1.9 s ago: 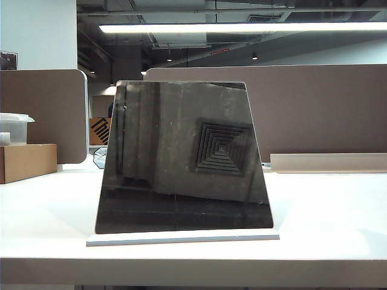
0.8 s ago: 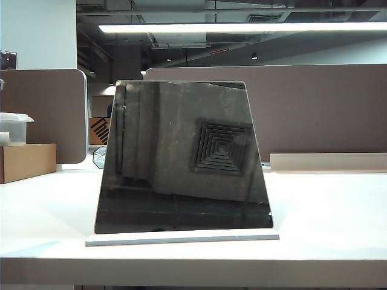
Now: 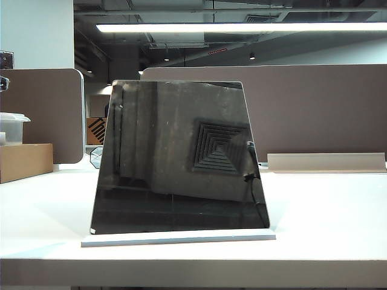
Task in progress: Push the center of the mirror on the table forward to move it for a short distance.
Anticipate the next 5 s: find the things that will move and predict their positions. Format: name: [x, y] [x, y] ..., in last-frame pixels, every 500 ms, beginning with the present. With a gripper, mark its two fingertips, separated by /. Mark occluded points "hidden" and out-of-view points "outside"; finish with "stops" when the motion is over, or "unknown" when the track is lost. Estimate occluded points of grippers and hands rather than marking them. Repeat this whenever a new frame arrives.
square mirror with white stand: [183, 164] [183, 164] [183, 164] [183, 164] [183, 162] [183, 158] [183, 154] [183, 151] [187, 149] [194, 147] [200, 146]
left gripper: [9, 81]/[7, 80] [19, 78]/[16, 77] [19, 78]/[16, 77] [20, 78]/[17, 77] [20, 78]/[17, 77] [20, 78]/[17, 77] [19, 78]/[16, 77] [19, 78]/[16, 77] [11, 80]/[8, 79] [9, 81]/[6, 79] [7, 81]/[5, 80]
right gripper: outside [216, 39]/[219, 43] [177, 105]/[180, 108] [171, 130]/[174, 133] [174, 143]/[178, 145] [178, 152]/[181, 154] [178, 151]/[181, 152] [178, 154]/[181, 155] [183, 154]/[186, 155] [190, 153]/[193, 154] [199, 152]/[202, 153]

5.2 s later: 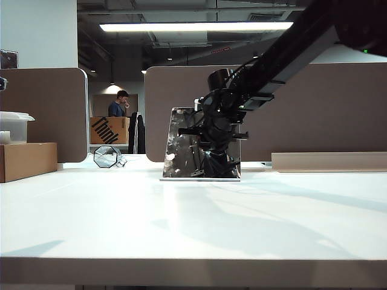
right gripper: [203, 151]/[206, 152] [207, 129]/[209, 130] [209, 76]/[212, 78] outside outside outside outside outside outside outside outside

